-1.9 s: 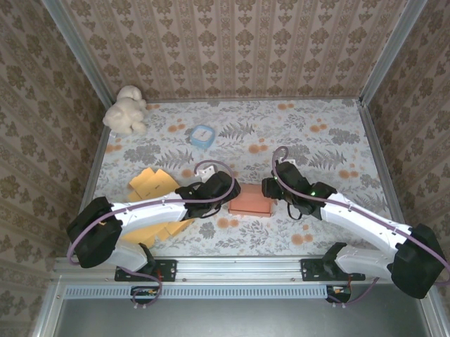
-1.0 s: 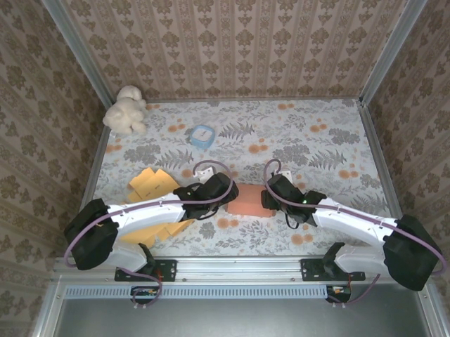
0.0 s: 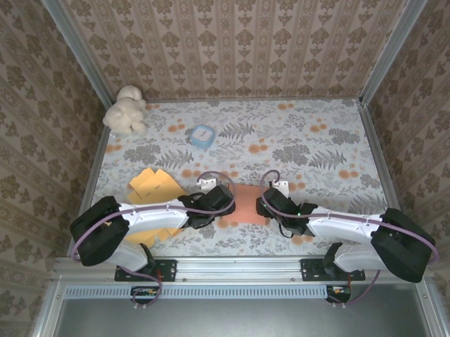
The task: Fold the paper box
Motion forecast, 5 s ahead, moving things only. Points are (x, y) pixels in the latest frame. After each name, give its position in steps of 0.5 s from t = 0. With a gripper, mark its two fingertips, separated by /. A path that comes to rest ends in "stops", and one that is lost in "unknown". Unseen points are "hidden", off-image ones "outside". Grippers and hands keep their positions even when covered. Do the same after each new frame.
robot's left gripper: (211, 204)/(228, 201) (213, 205)/(231, 201) (213, 211)/(230, 205) (214, 207)/(232, 200) (213, 210)/(235, 201) stops
robot's right gripper: (261, 202)/(277, 202) (257, 202)/(273, 203) (257, 202)/(273, 203) (257, 202)/(273, 203) (256, 202)/(271, 202) (255, 201)/(270, 202) (254, 200)/(269, 201) (256, 207)/(271, 206) (257, 212)/(272, 211) (259, 207)/(273, 207) (255, 202)/(268, 201)

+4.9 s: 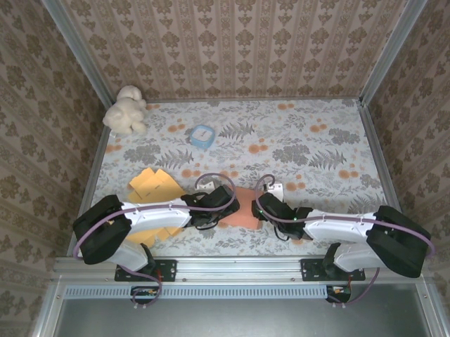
salmon pink paper box: (242, 206) (240, 204) (240, 204) (239, 204) (239, 204) (238, 204) (238, 204) (238, 204) (238, 204) (238, 202) (238, 198)
robot's right gripper: (256, 203)/(269, 202) (254, 200)/(267, 199) (258, 214)/(269, 213) (252, 221)/(262, 220) (249, 222)/(256, 221) (247, 223)/(254, 222) (246, 222)/(253, 221) (249, 220)/(256, 219) (251, 220)/(258, 219) (252, 219)/(258, 218) (253, 215)/(259, 214)

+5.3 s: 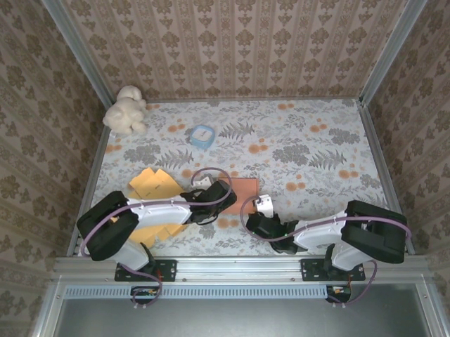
robot's left gripper: (215, 206)/(230, 196) (216, 203)/(230, 194) (219, 207)/(236, 199) (212, 180)/(230, 176) (223, 171)/(238, 172) (235, 176)/(247, 178) (237, 174)/(248, 176) (230, 175)/(242, 175) (222, 187)/(236, 187) (225, 193)/(239, 193) (226, 193)/(239, 193)
robot's right gripper: (253, 213)/(259, 212) (252, 203)/(258, 201) (251, 196)/(257, 195) (263, 191)/(264, 192) (263, 196)/(263, 196) (258, 192)/(258, 192) (258, 191)/(258, 191) (266, 190)/(266, 190) (267, 214)/(267, 214) (258, 219)/(258, 219) (249, 214)/(249, 214)

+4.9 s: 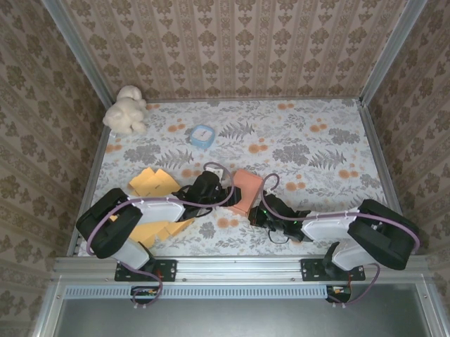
salmon pink paper box: (243, 192) (246, 190) (250, 189) (254, 189) (253, 189) (253, 188) (254, 186) (262, 174) (275, 158) (289, 146) (298, 142)
robot's left gripper: (225, 193)/(239, 193) (227, 188)/(240, 187) (231, 188)/(244, 188) (230, 187)/(243, 186) (223, 193)/(238, 194) (226, 206)/(241, 205) (234, 203)/(248, 201) (238, 184)/(251, 181) (254, 155)/(267, 153) (269, 143)/(281, 142) (278, 140)/(290, 140)
robot's right gripper: (250, 214)/(250, 214) (245, 213)/(245, 213) (251, 211)/(251, 211) (261, 206)/(265, 207) (263, 175)/(278, 174) (257, 173)/(271, 171) (257, 174)/(270, 172) (267, 168)/(279, 168) (284, 153)/(296, 155) (299, 143)/(310, 147) (309, 138)/(320, 144)

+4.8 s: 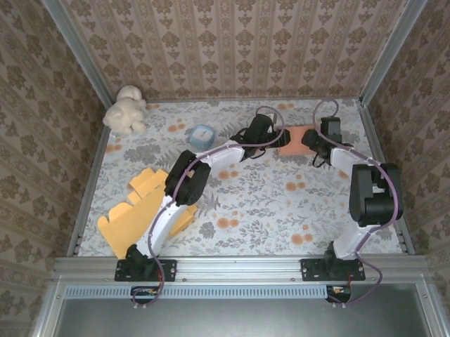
yellow flat cardboard box blank: (149, 211) (149, 211) (149, 211) (149, 211) (149, 211) (149, 211) (149, 211) (149, 212) (161, 207) (196, 187) (241, 164)
robot's left gripper: (276, 138)/(288, 137) (278, 140)/(290, 139) (244, 142)/(258, 141) (182, 179)/(197, 176) (152, 193)/(165, 188) (152, 195)/(166, 189) (153, 195)/(167, 190) (154, 196)/(168, 190) (154, 196)/(168, 190) (160, 193)/(173, 189) (176, 183)/(191, 183)
robot's right gripper: (307, 137)/(318, 143) (310, 139)/(321, 145) (299, 139)/(311, 145) (243, 188)/(256, 186) (199, 205)/(211, 201) (185, 199)/(195, 195) (183, 200)/(191, 197) (182, 203)/(189, 200) (191, 203)/(192, 203) (230, 169)/(230, 168) (275, 152)/(275, 151)

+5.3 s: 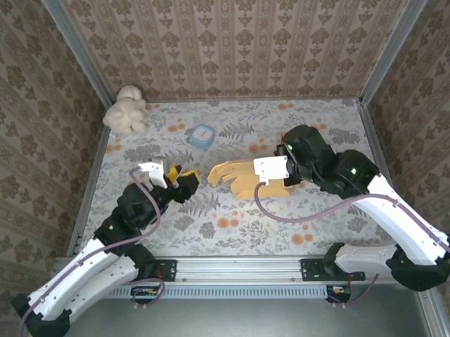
yellow flat cardboard box blank: (252, 178) (265, 188) (266, 190) (270, 190) (258, 191) (261, 194) (261, 194) (261, 194) (261, 194) stops
robot's left gripper: (181, 167)/(196, 171) (201, 155)/(218, 167) (211, 149)/(227, 160) (222, 153)/(237, 165) (212, 153)/(230, 159) (201, 166)/(217, 171) (224, 186)/(237, 192) (223, 184)/(236, 186) (225, 185)/(239, 188) (229, 188)/(244, 191) (224, 182)/(241, 186)
robot's right gripper: (276, 158)/(276, 157) (276, 155)/(276, 154) (275, 155)/(275, 154) (277, 155)/(277, 155) (273, 159)/(273, 159) (278, 161)/(278, 161) (281, 165)/(281, 165) stops

